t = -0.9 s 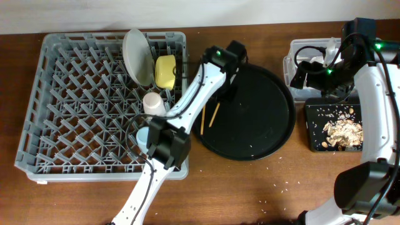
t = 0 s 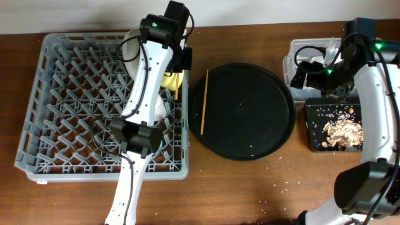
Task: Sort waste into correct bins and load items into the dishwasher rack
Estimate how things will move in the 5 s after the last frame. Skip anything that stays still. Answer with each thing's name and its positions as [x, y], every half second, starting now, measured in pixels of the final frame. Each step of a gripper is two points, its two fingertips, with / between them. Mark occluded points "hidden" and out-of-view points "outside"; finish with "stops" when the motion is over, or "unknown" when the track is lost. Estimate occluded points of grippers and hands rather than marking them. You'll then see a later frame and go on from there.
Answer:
wooden chopstick: [178, 67] [176, 91] [177, 116] [175, 128] [173, 133] stops
wooden chopstick: [204, 102] [204, 102] [204, 102] [204, 102] [204, 102] [204, 102] [206, 99] [205, 98] [193, 107] [181, 115] [174, 121]
robot's left gripper: [180, 69]/[180, 69] [178, 91]/[178, 91] [179, 115]/[179, 115] [171, 128]/[179, 129] [194, 90]/[207, 90] [203, 97]/[214, 98] [206, 100]/[210, 101] [208, 85]/[208, 85] [171, 101]/[171, 101] [169, 102]/[179, 102] [117, 59]/[163, 53]

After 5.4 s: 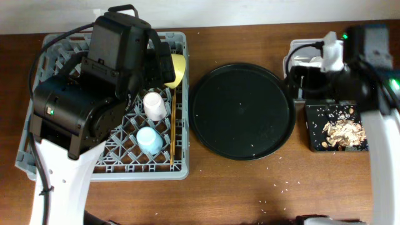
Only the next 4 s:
robot's left gripper: [117, 60]/[163, 53] [117, 60]/[163, 53] [117, 60]/[163, 53] [117, 61]/[163, 54] [103, 62]/[147, 60] [85, 119]/[124, 119] [99, 145]/[133, 145] stops
robot's right gripper: [285, 82]/[319, 86] [272, 117]/[307, 105] [269, 140]/[300, 134] stops

